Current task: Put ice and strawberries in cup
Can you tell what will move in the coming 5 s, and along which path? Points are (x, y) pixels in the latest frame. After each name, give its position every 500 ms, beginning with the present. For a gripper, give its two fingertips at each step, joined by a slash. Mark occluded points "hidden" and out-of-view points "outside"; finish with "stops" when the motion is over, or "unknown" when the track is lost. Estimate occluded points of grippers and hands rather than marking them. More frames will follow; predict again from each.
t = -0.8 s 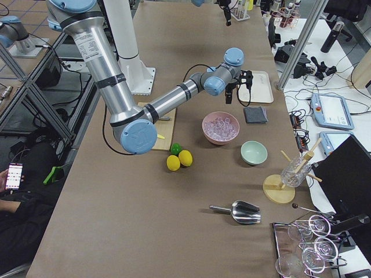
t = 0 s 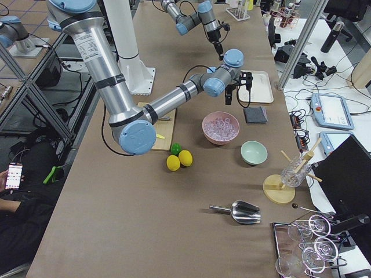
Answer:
robot's left gripper: (221, 58)/(222, 59) (220, 66)/(221, 67) (217, 65)/(218, 66) (214, 66)/(215, 67) (213, 63)/(214, 66) (223, 43)/(223, 47) (231, 14)/(227, 20) outside/(227, 3) outside outside outside
robot's right gripper: (227, 89)/(227, 104) (227, 90)/(227, 104) (227, 90)/(227, 104) (227, 90)/(227, 104) (228, 89)/(228, 104) (234, 93)/(234, 108) (236, 120)/(240, 134) (231, 150)/(238, 166) (219, 170)/(224, 190) (210, 178)/(212, 198) (208, 179)/(209, 200)

